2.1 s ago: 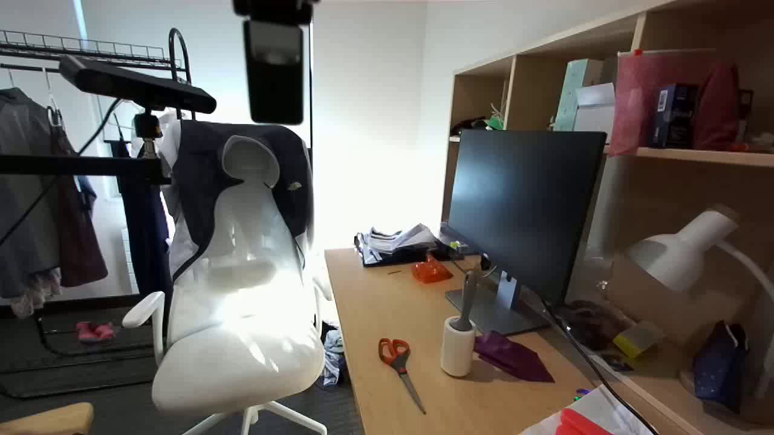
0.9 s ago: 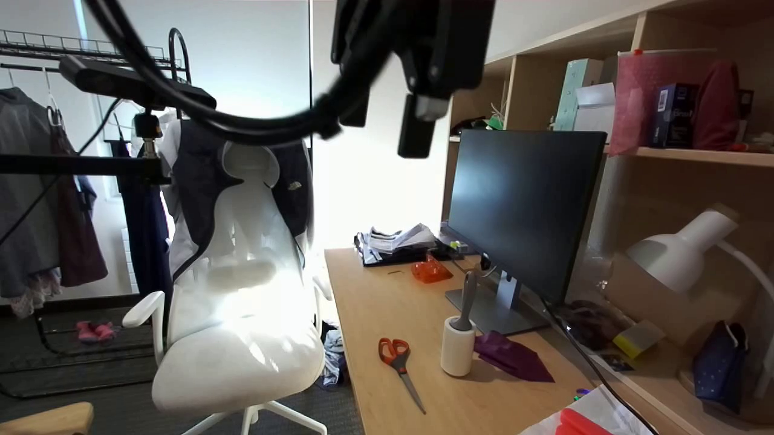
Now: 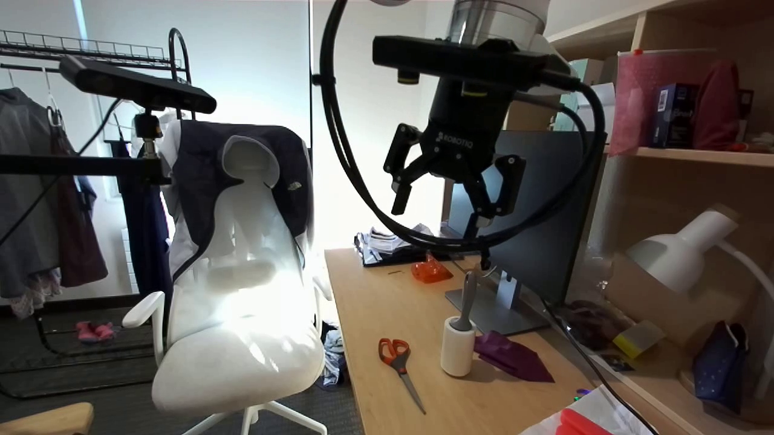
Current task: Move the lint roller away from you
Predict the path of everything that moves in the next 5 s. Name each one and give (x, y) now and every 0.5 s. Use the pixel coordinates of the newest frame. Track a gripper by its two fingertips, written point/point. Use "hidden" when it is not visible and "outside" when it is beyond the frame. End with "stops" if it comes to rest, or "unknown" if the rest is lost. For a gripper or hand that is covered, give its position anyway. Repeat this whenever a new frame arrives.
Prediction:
gripper: (463, 245)/(400, 216) (463, 250)/(402, 221) (486, 282)/(428, 262) (484, 292)/(435, 280) (483, 293)/(434, 281) (486, 286)/(440, 282) (489, 281)/(446, 282) (488, 281)/(445, 282) (484, 280)/(444, 283) stops

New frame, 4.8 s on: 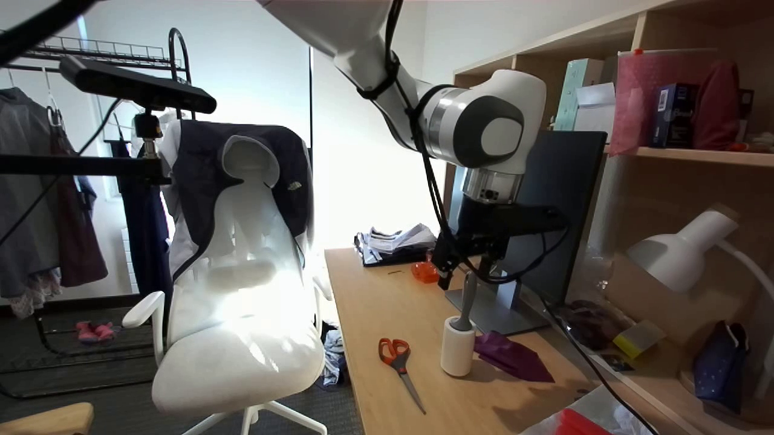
white lint roller with grey handle: (460, 330) (460, 330) (460, 330) (460, 330) (460, 330) (469, 328) (494, 323) (531, 339) (578, 385) (589, 388) (589, 390)
gripper: (480, 280)/(444, 287) (481, 280)/(444, 287) (480, 280)/(444, 287) (486, 272)/(452, 281) (486, 285)/(456, 294) (483, 294)/(469, 299) (496, 288)/(487, 291) (538, 280)/(526, 285) (546, 289)/(533, 293) (534, 290)/(522, 293) (514, 294)/(508, 295)

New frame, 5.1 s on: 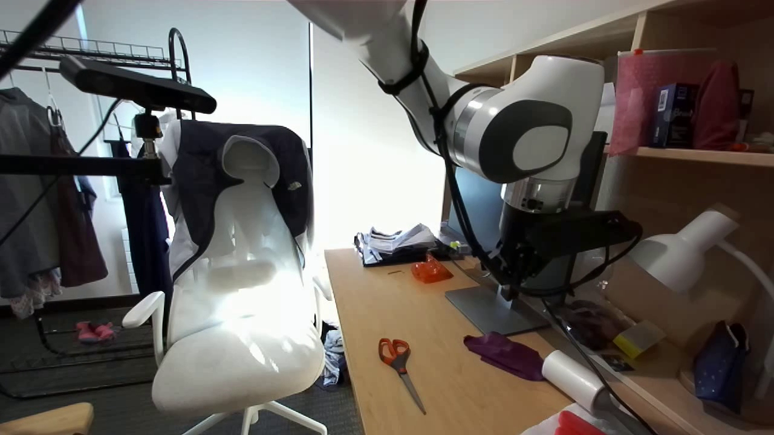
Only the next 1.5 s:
gripper: (511, 297)/(506, 298) (521, 344)/(515, 344) (527, 336)/(500, 336) (523, 321)/(469, 309)

